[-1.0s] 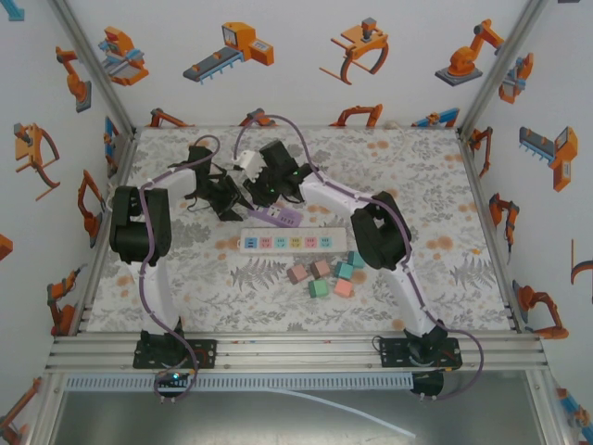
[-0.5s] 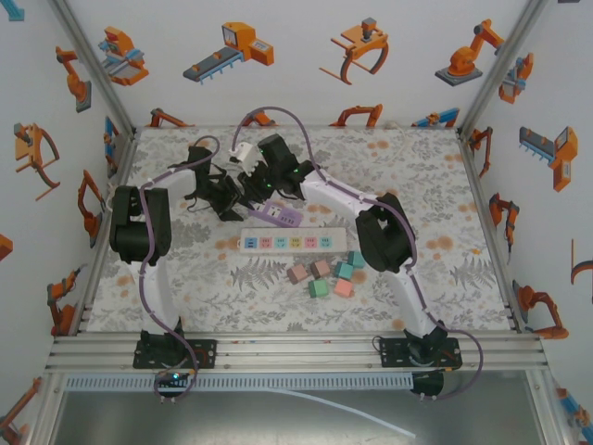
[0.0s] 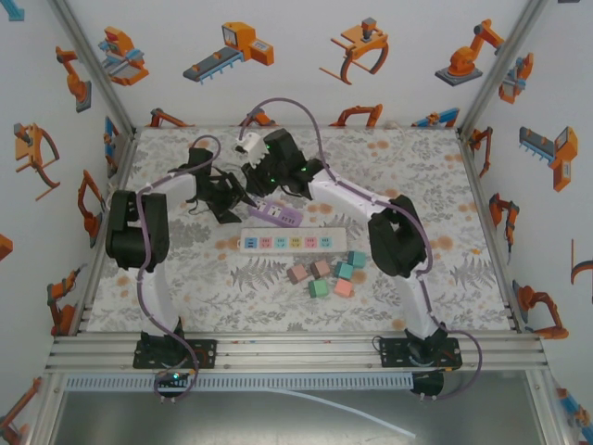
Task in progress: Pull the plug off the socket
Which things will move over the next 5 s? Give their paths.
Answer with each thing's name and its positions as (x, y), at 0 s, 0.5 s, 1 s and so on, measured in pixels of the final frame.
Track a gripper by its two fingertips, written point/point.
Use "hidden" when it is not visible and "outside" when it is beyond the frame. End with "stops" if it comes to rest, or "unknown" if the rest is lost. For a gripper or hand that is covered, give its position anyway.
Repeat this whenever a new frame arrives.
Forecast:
teal cube plug: hidden hidden (280, 161) (320, 204) (348, 262) (340, 303) (333, 306) (336, 307) stops
robot's left gripper: (236, 211)/(249, 198) (228, 198)/(244, 185) (206, 189)/(231, 178) (217, 204)/(237, 210) (247, 220)/(261, 233) (252, 224)/(269, 238) (251, 225)/(270, 238) (250, 224)/(270, 237) (241, 221)/(265, 232) (207, 210)/(240, 217) (167, 210)/(204, 207)
robot's right gripper: (240, 177)/(246, 170) (251, 157)/(258, 151) (274, 142)/(283, 138) (325, 178)/(332, 176) (361, 247)/(367, 248) (341, 283)/(347, 287) (331, 290)/(337, 293) (333, 289)/(342, 292) (337, 284)/(351, 289) (359, 244)/(381, 246) (421, 206)/(457, 222)

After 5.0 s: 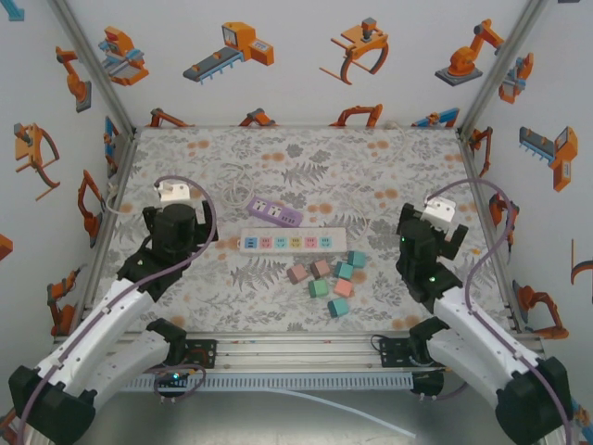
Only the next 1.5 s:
robot's left gripper: (166, 210)/(204, 207) (149, 222)/(183, 214) (155, 219)/(187, 211) (160, 215)/(191, 209)
robot's right gripper: (422, 206)/(457, 222) (419, 212)/(450, 222) (408, 208)/(439, 215) (408, 208)/(439, 215)

